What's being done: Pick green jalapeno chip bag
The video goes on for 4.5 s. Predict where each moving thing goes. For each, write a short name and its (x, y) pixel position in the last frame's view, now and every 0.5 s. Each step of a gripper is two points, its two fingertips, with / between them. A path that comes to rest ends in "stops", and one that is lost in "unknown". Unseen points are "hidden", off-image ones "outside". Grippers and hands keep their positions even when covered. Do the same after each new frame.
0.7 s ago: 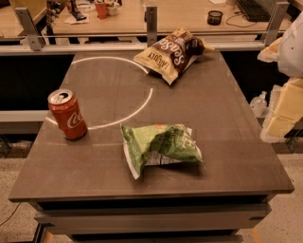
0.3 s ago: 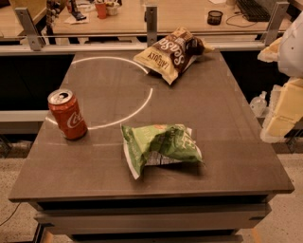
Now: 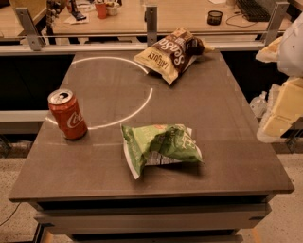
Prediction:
green jalapeno chip bag: (160, 146) (160, 146) (160, 146) (160, 146) (160, 146) (159, 146) (159, 147) (159, 147) (160, 142) (163, 128)
robot gripper with yellow fingers: (266, 139)/(258, 57) (247, 149)/(241, 64) (219, 164)/(217, 75) (187, 178)/(190, 87) (167, 183)/(172, 95) (154, 183)/(159, 104) (151, 174)/(153, 112) (149, 166)/(148, 121) (150, 153)/(149, 120) (155, 134)/(157, 106)

